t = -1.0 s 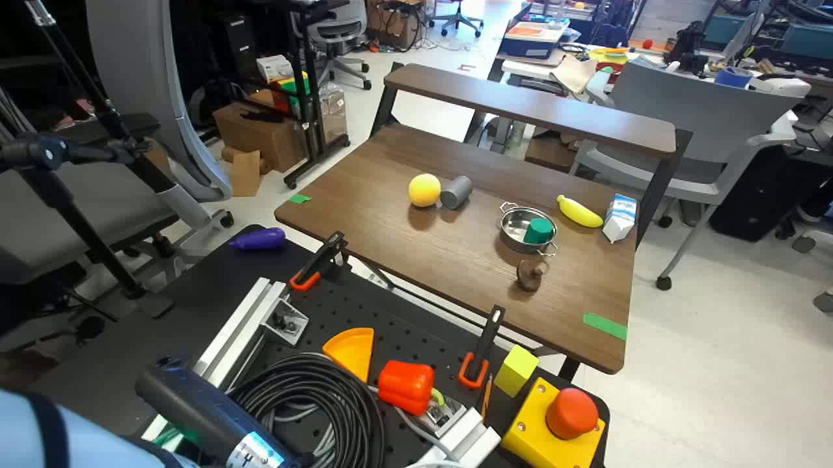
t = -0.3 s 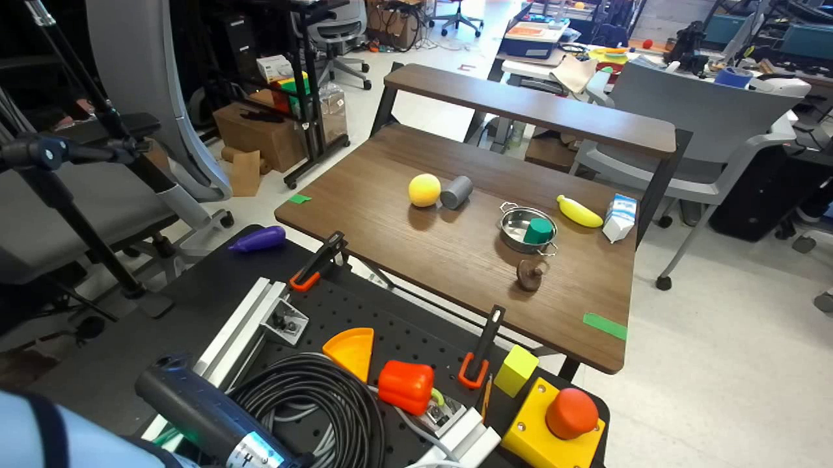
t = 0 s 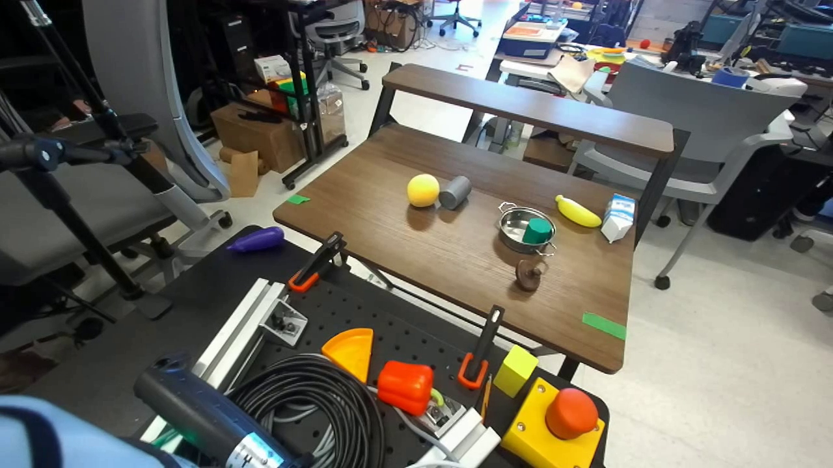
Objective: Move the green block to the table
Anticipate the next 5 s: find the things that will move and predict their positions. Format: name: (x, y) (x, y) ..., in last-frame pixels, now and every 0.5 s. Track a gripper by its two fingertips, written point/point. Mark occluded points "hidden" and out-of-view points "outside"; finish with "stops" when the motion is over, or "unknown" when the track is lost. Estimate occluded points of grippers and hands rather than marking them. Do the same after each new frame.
green cylindrical block: (538, 231) (538, 231) (538, 231) (538, 231) (538, 231) (538, 231) (538, 231) (538, 231) (538, 231) (537, 228) (531, 214)
gripper: outside (482, 47)/outside (516, 105)/(501, 55) (544, 151)/(542, 106) (549, 194)/(557, 153) (550, 228)/(563, 192) (541, 238)/(554, 205) (535, 232)/(548, 200) (531, 234)/(544, 203) (533, 231)/(542, 210) (537, 227)/(543, 212)

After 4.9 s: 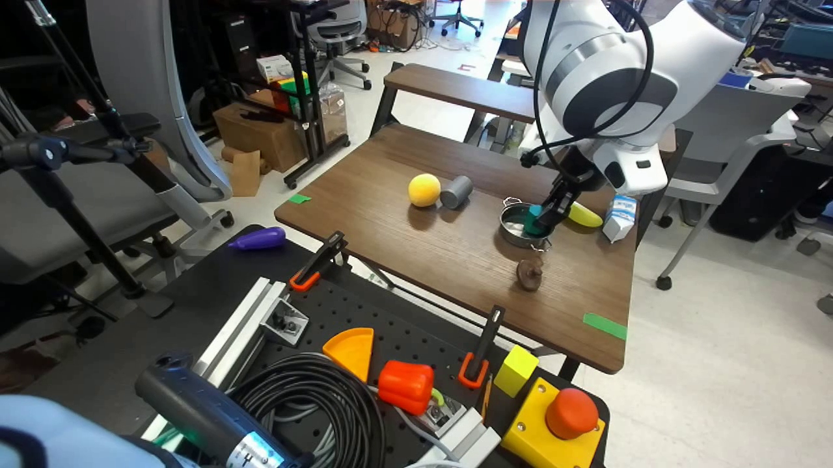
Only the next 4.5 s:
green cylindrical block: (536, 220) (515, 198) (493, 176) (469, 188) (444, 222) (437, 231) stops
gripper: (537, 227)/(543, 212) (531, 214)/(536, 199) (507, 174)/(510, 157) (463, 197)/(461, 180) (444, 230)/(440, 214) (441, 243)/(436, 228) (442, 236)/(437, 222) (448, 234)/(438, 209) (455, 218)/(442, 188) unknown

